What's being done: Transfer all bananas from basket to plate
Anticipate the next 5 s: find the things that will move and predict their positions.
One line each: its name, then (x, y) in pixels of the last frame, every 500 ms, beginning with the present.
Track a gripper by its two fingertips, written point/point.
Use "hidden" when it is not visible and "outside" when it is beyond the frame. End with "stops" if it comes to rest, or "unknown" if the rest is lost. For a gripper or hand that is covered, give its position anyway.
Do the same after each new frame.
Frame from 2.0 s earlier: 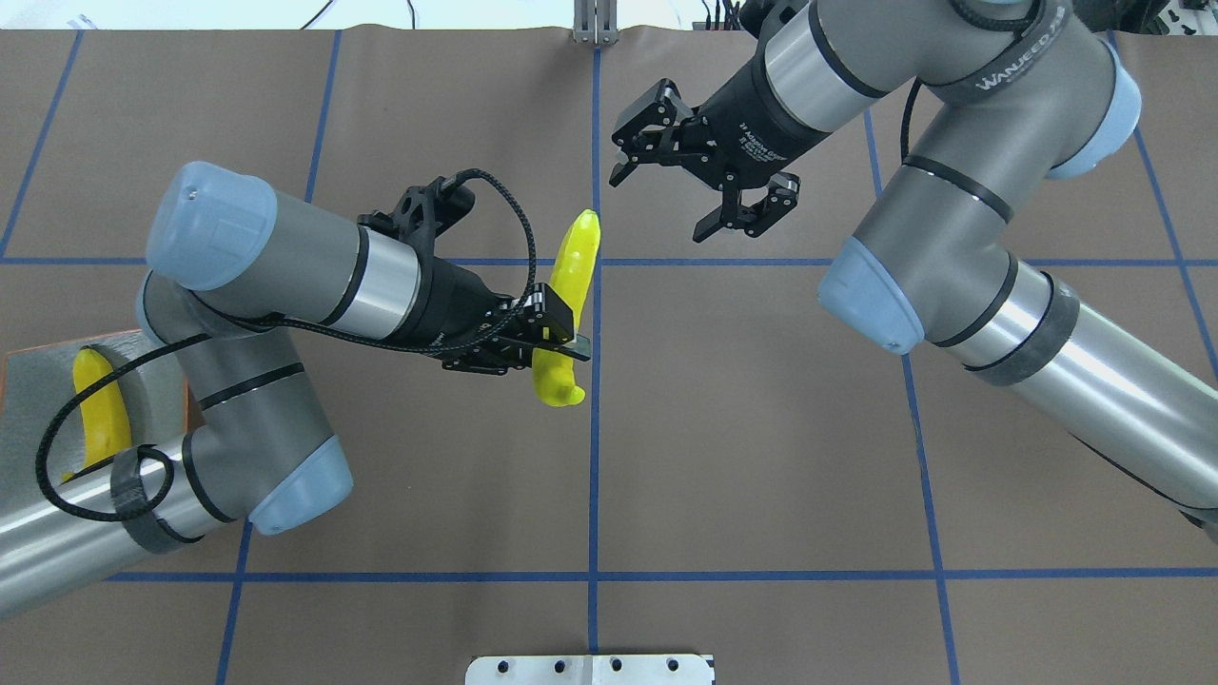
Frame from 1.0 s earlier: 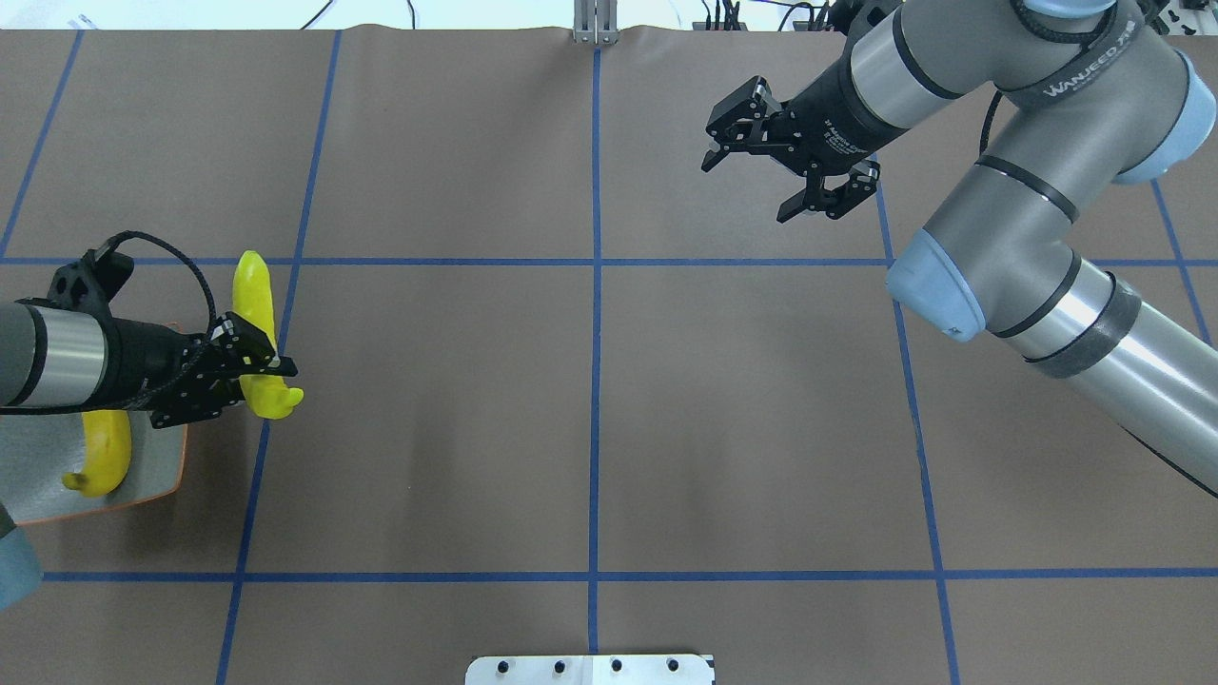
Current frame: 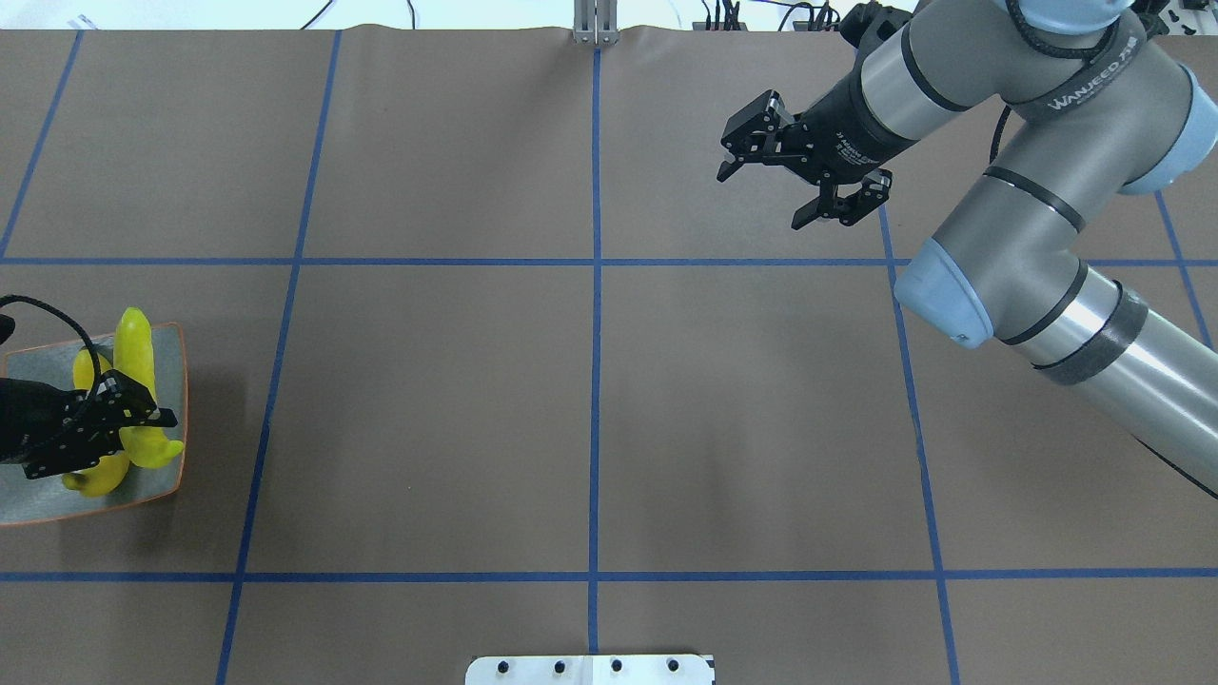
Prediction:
bright yellow banana: (141, 392) (127, 395) (124, 415) stops
robot's left gripper: (150, 440)/(172, 420) (132, 441)/(155, 424) (94, 426)/(141, 390) (13, 369)/(69, 327) outside/(33, 255) outside/(44, 226) outside/(71, 225) (9, 233)/(88, 225) (19, 229)/(97, 221) (31, 226)/(108, 219) (34, 223)/(111, 217)
robot's right gripper: (723, 178)/(791, 221) (723, 179)/(791, 221) (725, 176)/(792, 219) (767, 163)/(834, 204) (919, 174)/(988, 198) (1127, 194)/(1206, 194) outside outside outside outside outside

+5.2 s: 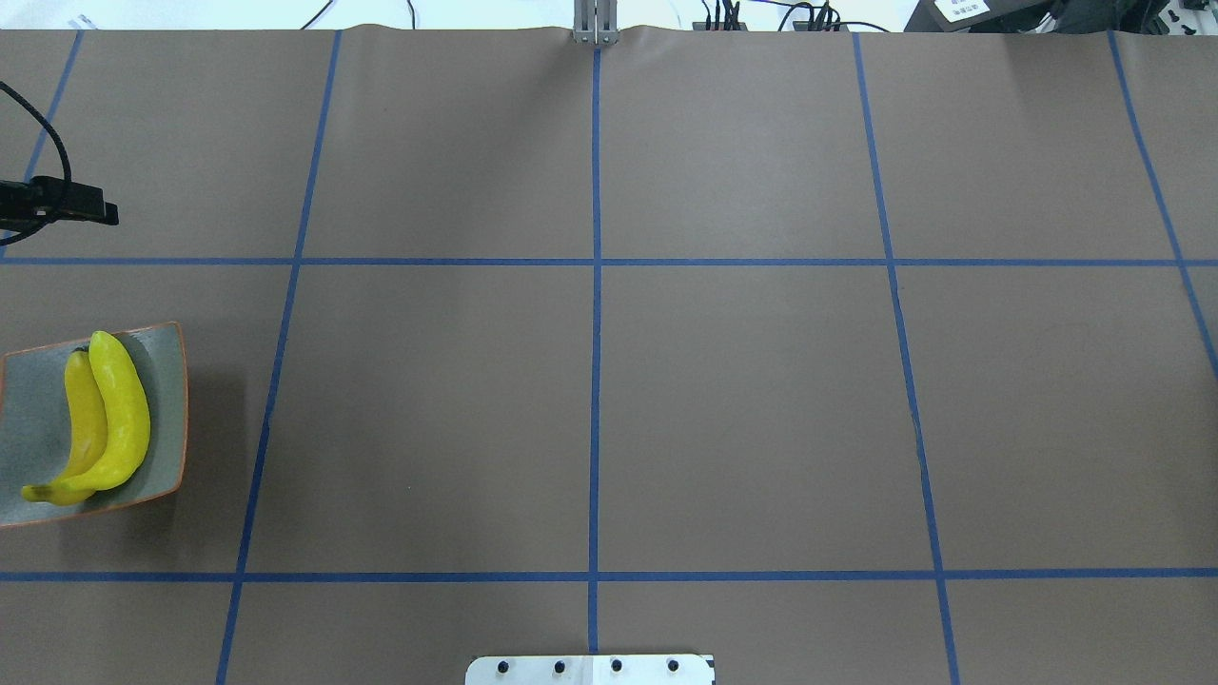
robot's left gripper: (35, 223)/(112, 217) (54, 229)/(129, 221) stops

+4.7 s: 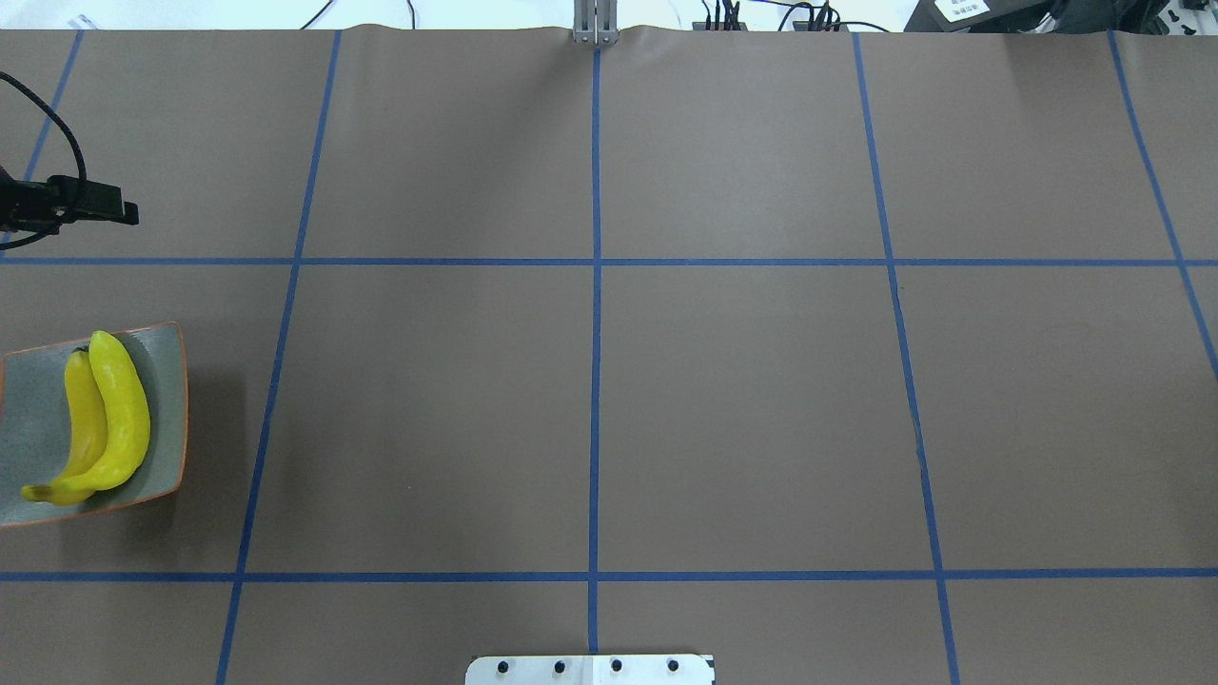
curved yellow banana: hidden hidden hidden hidden hidden hidden hidden hidden (974, 145) (798, 189) (688, 218)
robot's left gripper: (58, 224)/(133, 216) (58, 224)/(133, 216) (58, 224)/(133, 216) (58, 227)/(132, 219) (58, 229)/(132, 221) (57, 232)/(131, 224) (58, 234)/(132, 226) (63, 231)/(137, 222) (115, 204)/(185, 193) (192, 188)/(257, 163) (287, 196)/(345, 162)
robot's right gripper: outside outside outside outside outside outside outside (1210, 170)/outside (956, 196)/(984, 193) (795, 247)/(825, 247) (674, 281)/(708, 282)

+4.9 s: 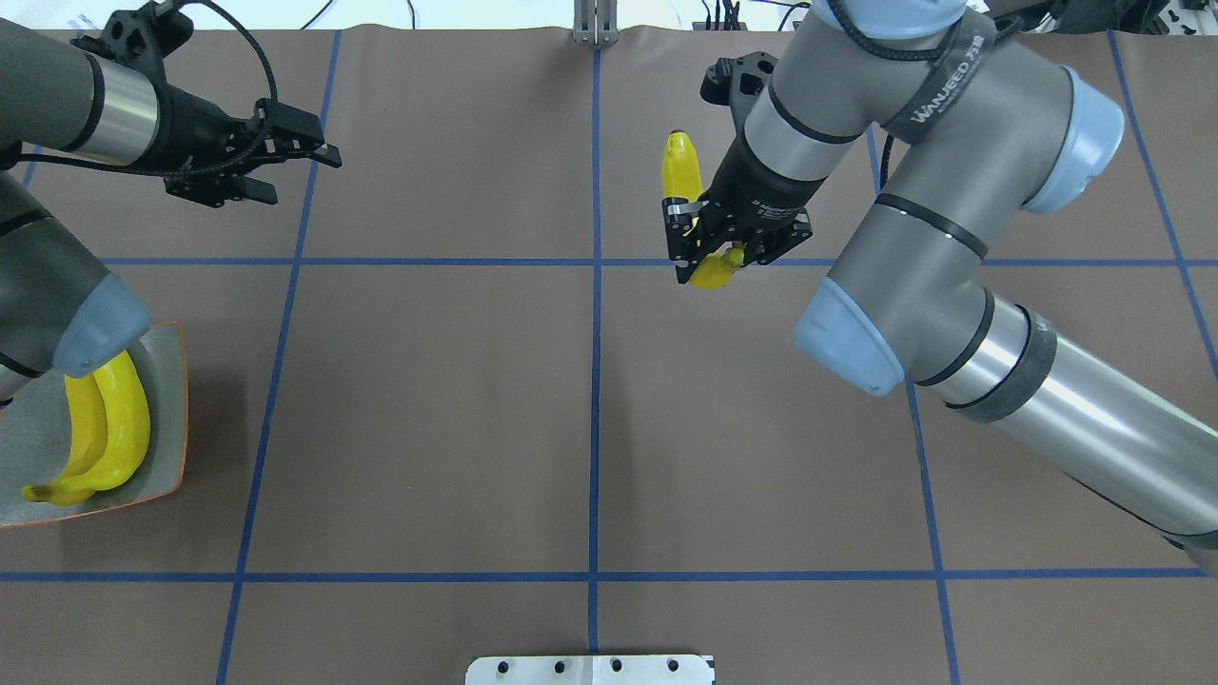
curved yellow banana: (695, 215) (642, 242) (595, 277) (550, 306) (535, 312) (533, 312) (533, 312) (533, 312) (533, 312) (527, 312) (452, 306)
robot's left gripper: (276, 194)/(335, 161) (343, 209)/(396, 171) (423, 233)/(478, 199) (466, 254)/(524, 223) (496, 283)/(555, 255) (507, 305)/(566, 280) (513, 316)/(569, 293) (535, 323)/(563, 312) (534, 325)/(563, 313) (530, 326)/(558, 314) (476, 320)/(503, 308)
robot's right gripper: (686, 277)/(719, 278) (630, 306)/(664, 307) (583, 344)/(618, 343) (548, 371)/(583, 368) (529, 375)/(564, 372) (528, 375)/(562, 372) (527, 374)/(561, 371) (526, 374)/(561, 371) (513, 368)/(571, 366) (502, 330)/(590, 335) (591, 251)/(676, 268)

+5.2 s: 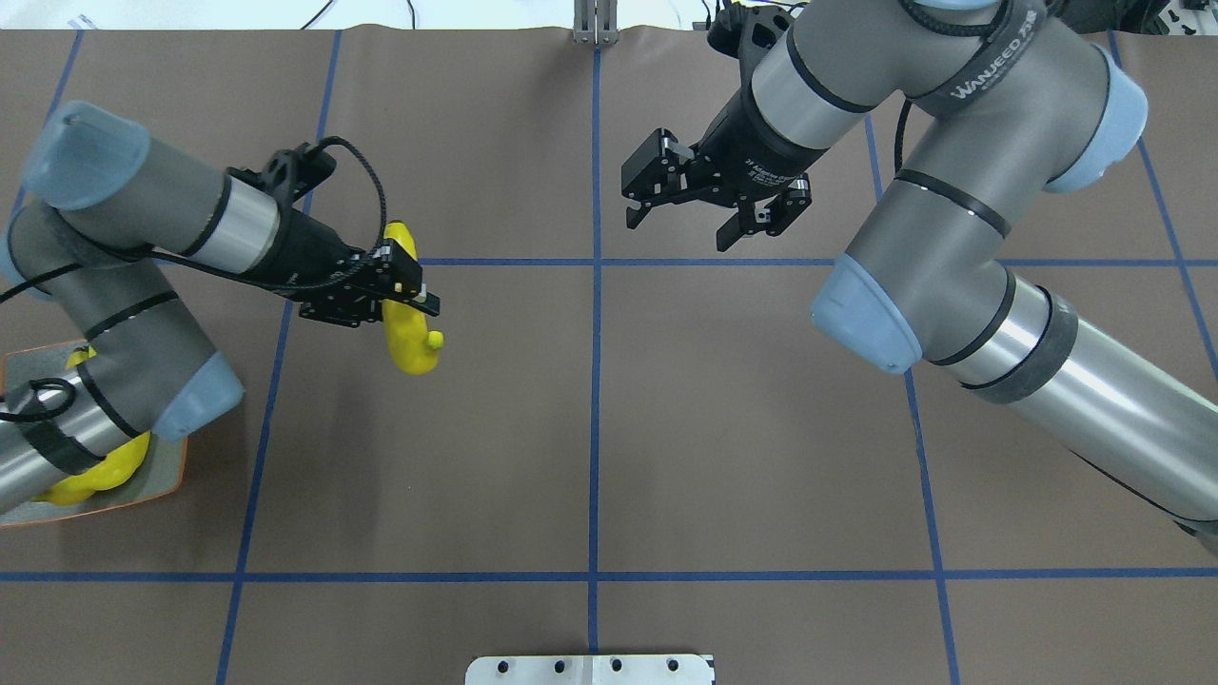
curved yellow banana: (405, 303) (288, 324) (170, 344) (87, 366) (44, 389) (17, 412) (42, 426) stops
robot's left gripper: (410, 322)/(436, 309) (223, 327)/(245, 313) (153, 360)/(175, 348) (85, 388)/(107, 379) (32, 419)/(54, 413) (26, 421)/(50, 415) outside/(44, 400) (9, 368)/(55, 357) (44, 275)/(99, 261) (102, 212)/(162, 199) (191, 210)/(253, 200)
robot's right gripper: (633, 224)/(716, 244) (680, 217)/(758, 236) (689, 226)/(766, 242) (687, 233)/(763, 247) (685, 238)/(761, 251) (687, 240)/(763, 252) (694, 236)/(769, 248) (783, 207)/(857, 215) (973, 174)/(1049, 169) (1216, 146)/outside outside

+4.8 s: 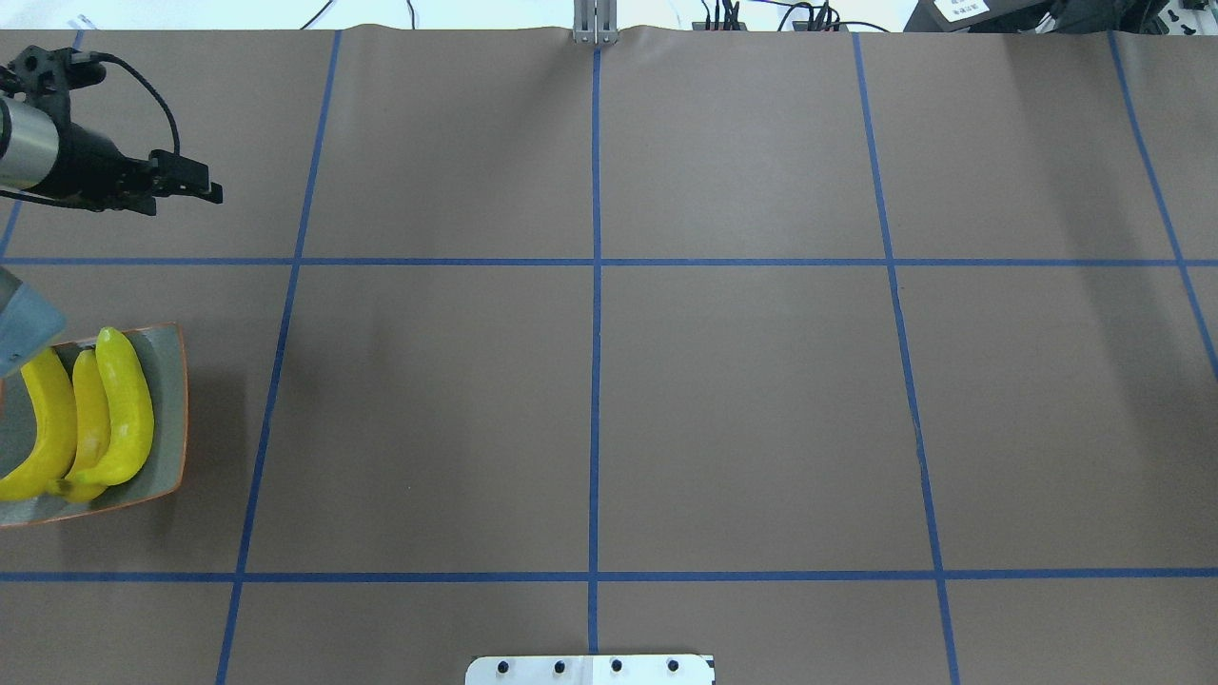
robot's left gripper: (158, 208)/(220, 198) (221, 214)/(282, 204) (233, 219)/(295, 209) (243, 227)/(304, 218) (248, 231)/(309, 222) stops

